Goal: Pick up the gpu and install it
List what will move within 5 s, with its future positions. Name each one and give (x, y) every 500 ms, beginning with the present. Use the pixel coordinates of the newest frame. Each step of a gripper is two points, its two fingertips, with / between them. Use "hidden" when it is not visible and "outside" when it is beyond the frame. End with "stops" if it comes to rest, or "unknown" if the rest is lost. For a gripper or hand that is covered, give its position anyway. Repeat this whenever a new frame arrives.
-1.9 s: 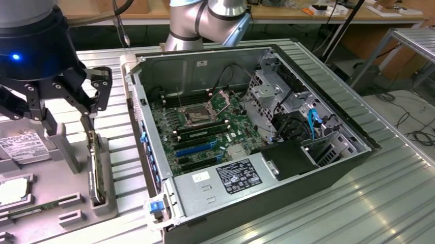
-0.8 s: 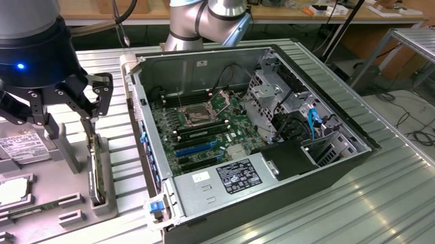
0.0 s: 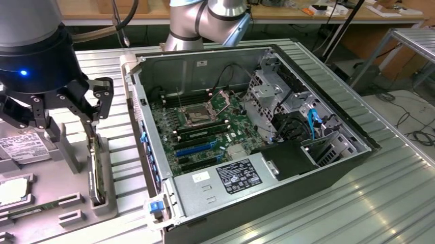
gripper: (94, 132)/(61, 137) (94, 134)/(62, 139) (95, 136)/(63, 141) (95, 138)/(63, 143) (95, 140)/(63, 145) (94, 142)/(63, 147) (94, 144)/(64, 149) (95, 146)/(64, 151) (95, 149)/(65, 154) (96, 152)/(67, 157) (97, 156)/(68, 161)

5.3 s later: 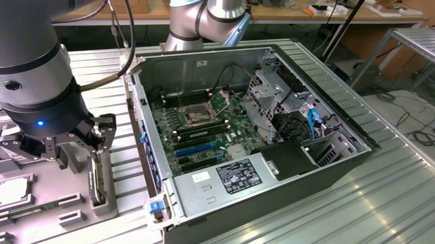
gripper: (98, 158)/(69, 163) (100, 162)/(71, 167) (101, 163)/(73, 168) (103, 166)/(75, 171) (105, 170)/(78, 175) (107, 172)/(81, 178) (108, 174)/(82, 179) stops

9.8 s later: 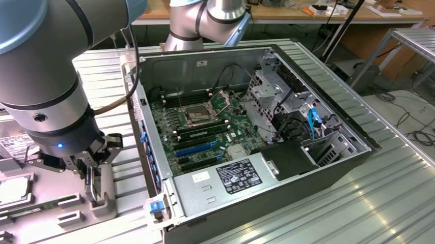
graphics card: (92, 170) (92, 170) (92, 170) (92, 169) (90, 166) (89, 164) (88, 161) (87, 159) stops
gripper: (99, 171)/(88, 173) (99, 171)/(88, 173) (99, 171)/(88, 173) (98, 169)/(87, 171) (97, 166)/(86, 168) (95, 162)/(84, 164) (94, 158)/(82, 160) (92, 155)/(81, 157) stops

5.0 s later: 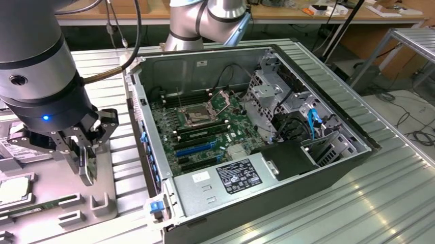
graphics card: (87, 157) (86, 156) (86, 155) (85, 154) (85, 153) (84, 152) (84, 151) (83, 149) (83, 148) stops
gripper: (91, 152)/(80, 155) (91, 152)/(80, 155) (91, 152)/(80, 154) (90, 150)/(78, 152) (89, 148)/(78, 150) (89, 147)/(77, 149) (88, 144)/(76, 147) (87, 143)/(75, 145) (86, 140)/(74, 143) (85, 138)/(73, 141) (84, 136)/(72, 139)

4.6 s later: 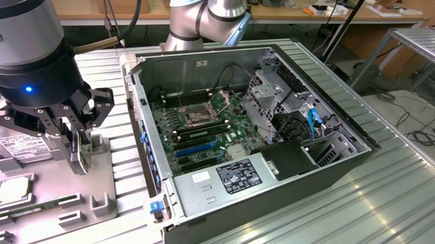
graphics card: (82, 146) (81, 145) (81, 144) (80, 143) (79, 141) (77, 137) (75, 133) (73, 130) (71, 126) (70, 123) (69, 121)
gripper: (85, 138)/(72, 140) (84, 136)/(71, 138) (84, 135)/(71, 137) (84, 135)/(71, 137) (83, 134)/(70, 136) (81, 130)/(68, 132) (79, 125)/(65, 127) (77, 119)/(63, 121) (75, 115)/(60, 117) (73, 111)/(58, 113) (72, 109)/(57, 111)

